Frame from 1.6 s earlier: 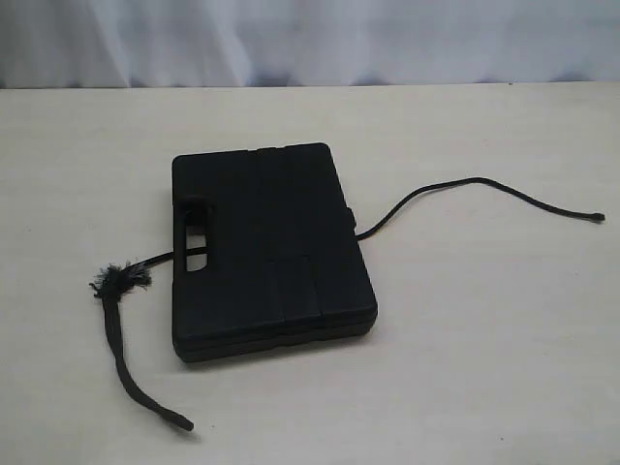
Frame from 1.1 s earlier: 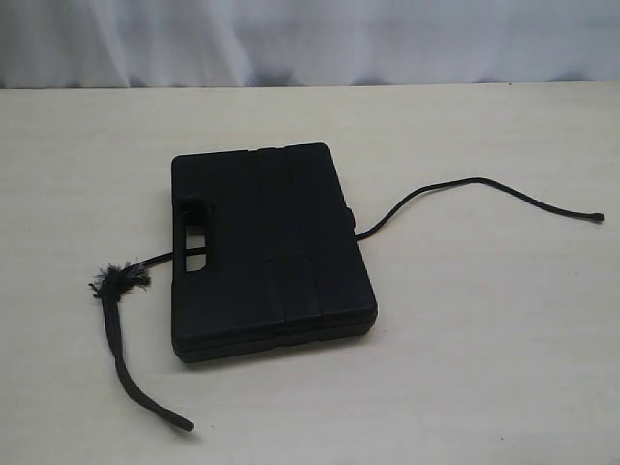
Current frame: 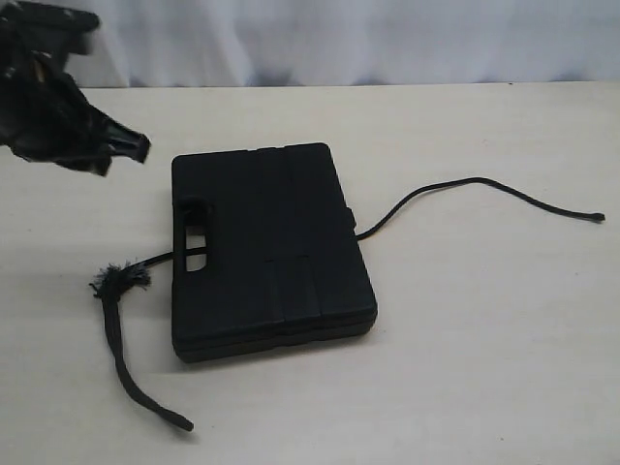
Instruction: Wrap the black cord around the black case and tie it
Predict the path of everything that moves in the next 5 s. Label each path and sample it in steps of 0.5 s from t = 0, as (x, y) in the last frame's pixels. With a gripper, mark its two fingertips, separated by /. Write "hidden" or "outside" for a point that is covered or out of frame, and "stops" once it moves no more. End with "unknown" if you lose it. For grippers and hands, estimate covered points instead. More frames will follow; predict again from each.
black plastic case: (269, 250) (268, 252) (267, 253) (265, 253) (261, 245) (258, 237) (260, 230) (270, 226) (281, 224) (290, 219) (293, 213)
robot's left gripper: (87, 170)/(115, 177) (149, 231)/(189, 234) (169, 244)/(206, 245) (189, 241)/(203, 240) (176, 208)/(192, 207) (173, 190)/(191, 188) (188, 189)/(205, 184) (196, 179)/(215, 173) (208, 178)/(226, 171) (216, 175)/(235, 167) (225, 160)/(244, 155)
robot's right gripper: outside outside outside outside (501, 200)/(504, 198) (369, 162)/(373, 158) (389, 192)/(407, 169) (232, 358)/(273, 263) (228, 326)/(276, 255) (265, 295)/(305, 247) (266, 288)/(309, 243)

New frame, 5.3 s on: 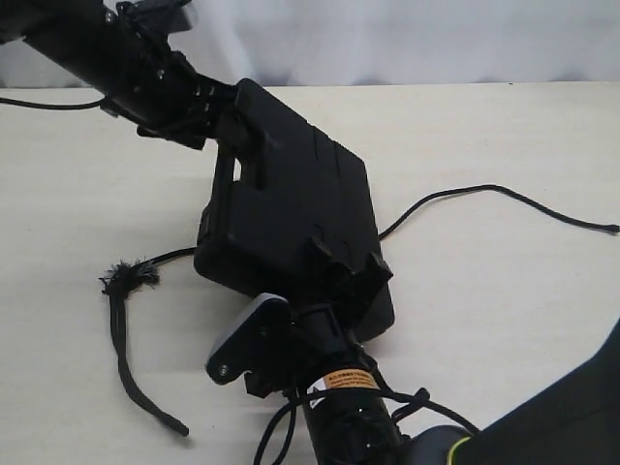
black plastic case: (296, 210) (324, 187) (326, 185) (327, 184) (329, 184) (335, 176) (341, 168) stops
black cord with frayed knot: (303, 263) (303, 263) (303, 263) (304, 263) (319, 248) (321, 225) (304, 209) (308, 200) (308, 191) (312, 190) (316, 196)
robot's left gripper: (205, 142)/(244, 143) (109, 188)/(116, 223) (109, 269)/(81, 288) (135, 274)/(106, 288) (137, 298)/(133, 300) (125, 246)/(124, 248) (117, 217)/(117, 220) (142, 211)/(142, 213) (134, 212)/(134, 214) (148, 220)/(148, 222) (164, 240)/(164, 242)
robot's right gripper: (267, 285)/(313, 240) (303, 250)/(358, 215) (306, 247)/(359, 213) (306, 247)/(359, 213) (306, 248)/(359, 214) (310, 243)/(366, 214) (318, 233)/(372, 208) stops

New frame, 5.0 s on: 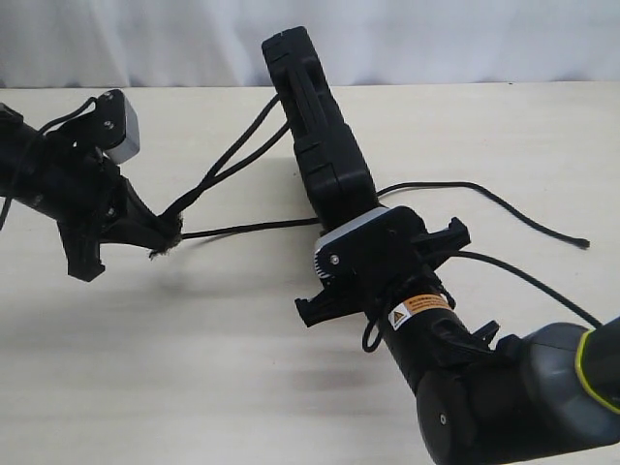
black plastic case: (340, 171) (340, 171) (340, 171) (331, 174) (328, 176) stops
black cord with frayed knot: (316, 196) (318, 197) (327, 197) (314, 202) (314, 202) (308, 224) (293, 225) (291, 226) (291, 227) (291, 227) (289, 212)
robot's left gripper: (164, 240)/(164, 242) (172, 246)/(172, 247) (203, 252)/(203, 253) (177, 267)/(177, 269) (196, 242)/(196, 244) (173, 278)/(173, 279) (128, 280)/(127, 282) (124, 254)/(122, 292) (162, 221)/(161, 264) (181, 248)/(179, 289) (175, 257)/(174, 261)

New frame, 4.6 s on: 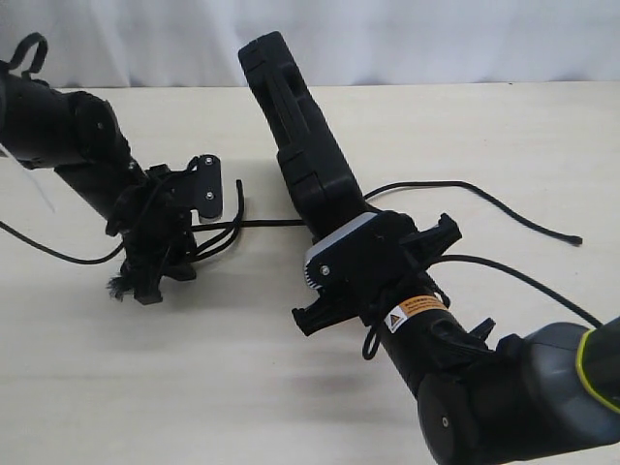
black plastic case: (326, 176) (326, 176) (326, 176) (326, 176) (326, 176) (326, 177) (321, 180) (320, 181) (319, 186) (323, 195) (332, 199)
black cord with frayed knot: (291, 227) (288, 209) (286, 191) (296, 191) (310, 196) (313, 194) (322, 190) (320, 189) (326, 187) (328, 185) (336, 183)
robot's left gripper: (191, 252)/(189, 281) (169, 251)/(169, 255) (160, 194)/(159, 198) (189, 206)/(188, 209) (222, 211)/(221, 214) (222, 199)/(222, 201) (247, 186)/(247, 188) (242, 184)/(244, 185) (255, 175)/(256, 176) (252, 172)/(253, 174) (265, 154)/(266, 155)
robot's right gripper: (313, 243)/(363, 212) (313, 244)/(363, 213) (313, 244)/(363, 213) (313, 244)/(363, 213) (313, 244)/(362, 213) (313, 244)/(362, 213) (312, 249)/(360, 215) (312, 250)/(359, 215) (321, 254)/(364, 216) (344, 265)/(394, 223) (323, 287)/(381, 242)

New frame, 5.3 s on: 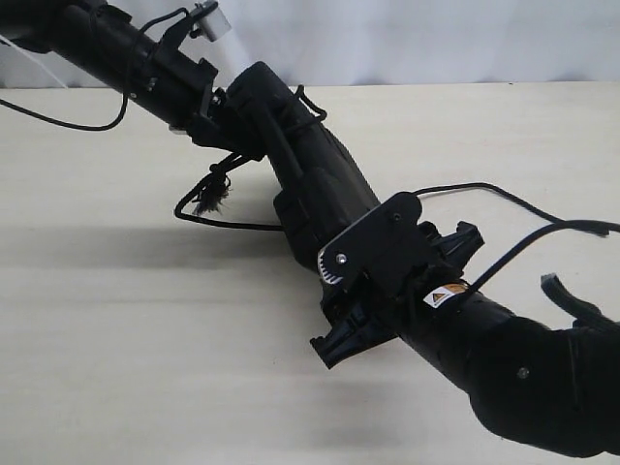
black plastic case: (332, 199) (333, 199) (333, 199) (333, 199) (334, 199) (328, 197) (295, 222) (275, 240) stops
black cord with frayed knot: (337, 182) (337, 182) (337, 182) (337, 182) (337, 182) (338, 180) (347, 179) (352, 179) (353, 178) (361, 185) (367, 193)
robot's left gripper: (268, 152)/(269, 153) (268, 151)/(269, 153) (269, 151)/(270, 152) (268, 151)/(269, 153) (267, 152)/(268, 154) (267, 151)/(268, 153) (205, 103)/(216, 130) (247, 156)/(250, 187) (267, 173)/(268, 181) (261, 157)/(264, 165) (280, 152)/(284, 161)
robot's right gripper: (324, 287)/(381, 242) (301, 300)/(381, 232) (307, 176)/(404, 130) (318, 84)/(355, 116) (298, 96)/(319, 130) (302, 108)/(304, 111) (305, 71)/(306, 74) (303, 58)/(305, 61) (303, 55)/(305, 59) (351, 89)/(353, 92) (416, 141)/(419, 143)

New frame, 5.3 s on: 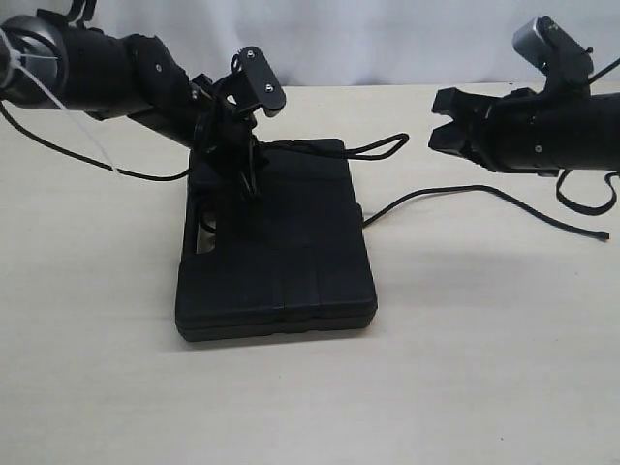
black cord with frayed knot: (366, 198) (367, 201) (369, 207) (372, 212) (362, 209) (345, 202) (336, 197) (329, 192) (323, 188) (321, 193) (320, 197)
robot's left gripper: (261, 156)/(265, 164) (262, 164)/(264, 174) (277, 184)/(278, 194) (280, 194)/(280, 204) (280, 196)/(280, 206) (280, 192)/(279, 202) (279, 176)/(278, 186) (274, 149)/(275, 159) stops
robot's right gripper: (430, 142)/(433, 144) (543, 151)/(580, 162) (550, 204)/(579, 195) (494, 199)/(514, 187) (506, 207)/(511, 203) (458, 162)/(461, 162) (366, 117)/(368, 119) (374, 136)/(377, 138) (391, 142)/(424, 150) (429, 179)/(467, 184) (391, 194)/(415, 206)

